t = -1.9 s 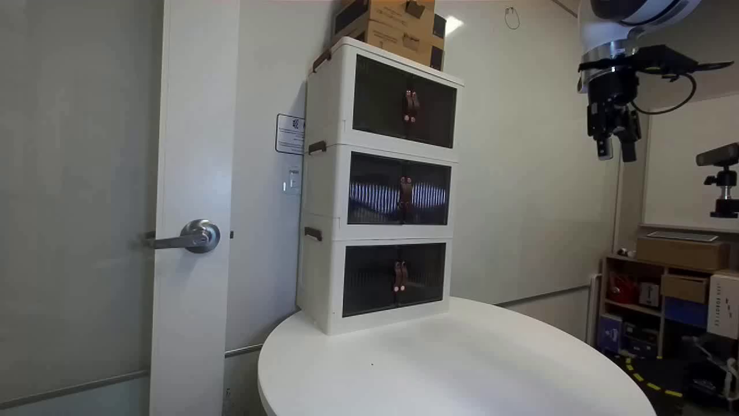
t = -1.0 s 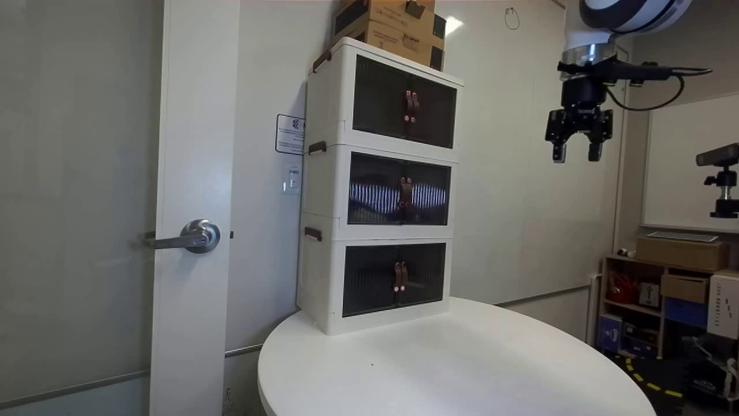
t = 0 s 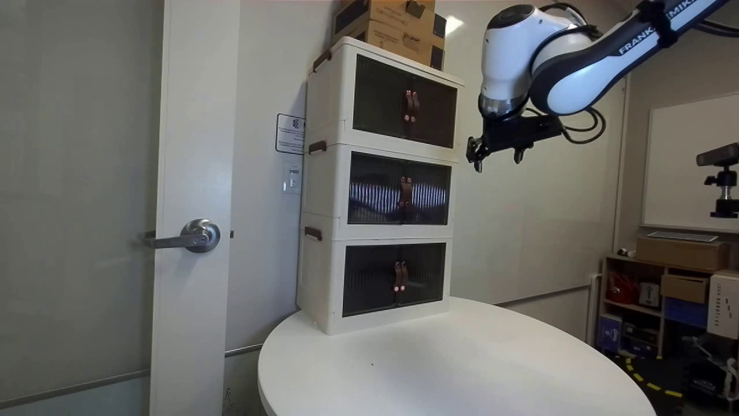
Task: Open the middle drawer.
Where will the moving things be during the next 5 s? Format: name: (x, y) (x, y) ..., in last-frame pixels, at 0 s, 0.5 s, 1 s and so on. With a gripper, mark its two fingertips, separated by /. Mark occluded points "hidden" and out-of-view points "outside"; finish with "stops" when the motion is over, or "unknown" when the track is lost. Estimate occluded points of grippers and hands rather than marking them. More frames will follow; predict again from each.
gripper: (513, 161)/(478, 170) (480, 170)/(447, 177) (458, 178)/(428, 184) (457, 180)/(426, 186) (456, 173)/(426, 180) (454, 173)/(424, 178) (447, 181)/(417, 186) (436, 182)/(407, 187) (428, 185)/(400, 189) (423, 187)/(395, 190) (422, 187)/(395, 191)

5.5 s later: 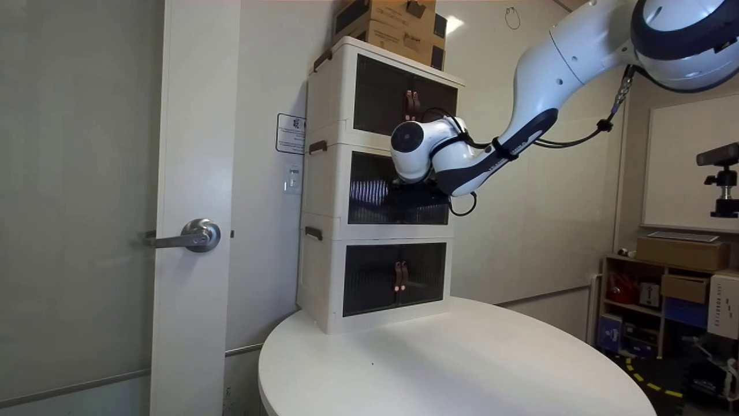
gripper: (431, 188)/(404, 192) (436, 189)/(409, 194) (443, 189)/(414, 195) (444, 186)/(414, 191) (444, 186)/(413, 190) (442, 183)/(411, 186) (440, 182)/(409, 183) (437, 174)/(406, 174) (434, 159)/(404, 159) (435, 154)/(406, 152) (425, 159)/(398, 155)

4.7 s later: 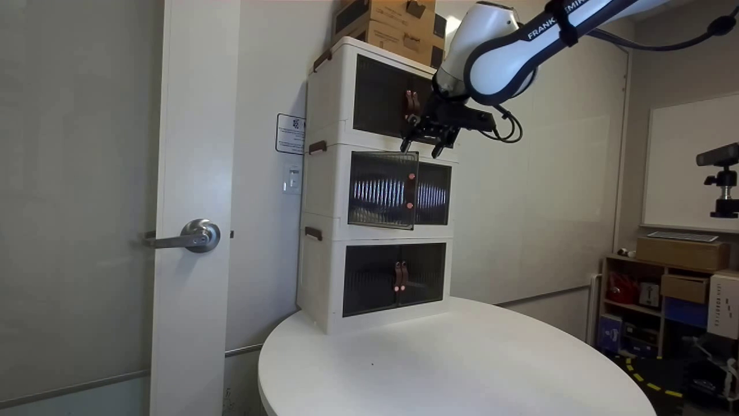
gripper: (431, 157)/(403, 154) (422, 159)/(396, 155) (416, 168)/(390, 165) (408, 165)/(381, 162) (403, 163)/(376, 159) (394, 159)/(366, 154) (390, 150)/(362, 144) (390, 124)/(361, 113) (405, 100)/(375, 86) (438, 120)/(407, 110) (462, 132)/(430, 123)

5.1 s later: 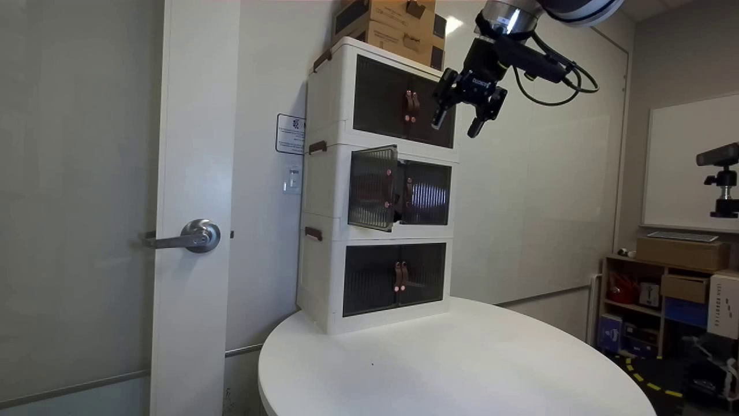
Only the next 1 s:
gripper: (468, 136)/(436, 129) (491, 156)/(457, 152) (504, 172)/(469, 171)

